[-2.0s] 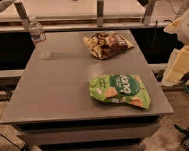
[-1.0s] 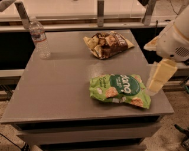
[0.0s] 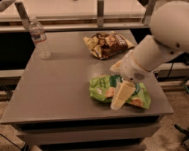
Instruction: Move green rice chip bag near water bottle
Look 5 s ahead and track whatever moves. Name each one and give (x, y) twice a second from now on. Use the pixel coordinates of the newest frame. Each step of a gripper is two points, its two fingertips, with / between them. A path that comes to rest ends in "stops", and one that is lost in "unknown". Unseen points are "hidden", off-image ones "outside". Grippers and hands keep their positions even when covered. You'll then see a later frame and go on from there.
green rice chip bag: (120, 90) (119, 91) (118, 91) (117, 89) (110, 85) (99, 79) (88, 74) (82, 68) (77, 60) (72, 55) (65, 54)
robot gripper: (115, 108)/(110, 69) (109, 104)/(106, 78) (107, 100)/(104, 82) (106, 97)/(104, 84) (101, 92)/(97, 79) (92, 86)/(88, 72) (83, 81)/(77, 67) (78, 74)/(72, 61) (73, 66)/(68, 55) (68, 61)/(62, 50) (61, 60)/(56, 50)

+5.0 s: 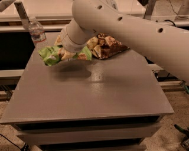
green rice chip bag: (65, 54) (63, 54) (62, 55) (64, 60) (66, 65) (65, 65) (63, 63) (63, 61) (62, 59) (62, 58) (61, 58)
robot gripper: (61, 60)/(56, 50) (59, 59)/(53, 50) (58, 60)/(53, 50) (63, 66)/(51, 45) (67, 73)/(49, 39) (66, 72)/(48, 36) (61, 67)/(51, 47) (59, 63)/(53, 53) (59, 62)/(54, 53) (59, 60)/(54, 53) (58, 60)/(54, 53)

